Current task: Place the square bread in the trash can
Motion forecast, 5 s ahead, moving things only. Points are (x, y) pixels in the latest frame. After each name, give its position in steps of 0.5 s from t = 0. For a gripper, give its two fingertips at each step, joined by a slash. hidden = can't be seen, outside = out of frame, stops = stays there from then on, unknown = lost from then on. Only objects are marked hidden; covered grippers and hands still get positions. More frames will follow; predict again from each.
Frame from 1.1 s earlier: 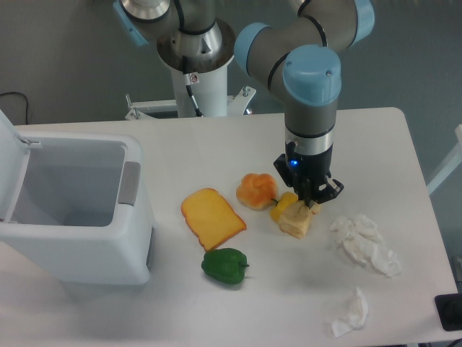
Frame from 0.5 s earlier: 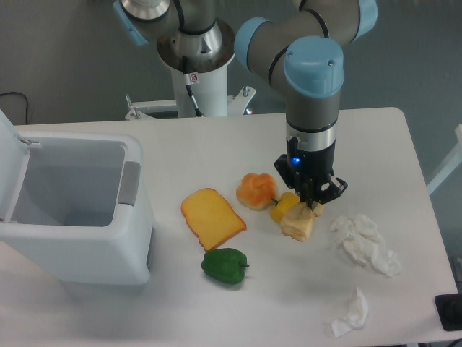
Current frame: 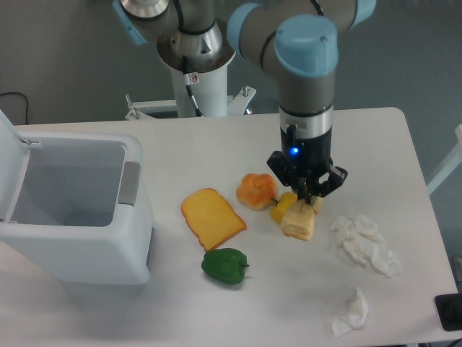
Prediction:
pale square bread: (300, 219) (254, 202) (161, 173) (78, 169) (60, 166) (69, 164) (68, 166) (64, 168) (91, 192) hidden hidden
gripper: (314, 209)/(304, 205) (262, 190)/(250, 189) (175, 161)/(161, 160) (83, 157)/(69, 154) (67, 154)/(51, 150) (87, 152)/(31, 137) (86, 154)/(30, 138) (83, 157)/(27, 141) (84, 158)/(29, 142) (83, 155)/(28, 139) (121, 158)/(68, 147)

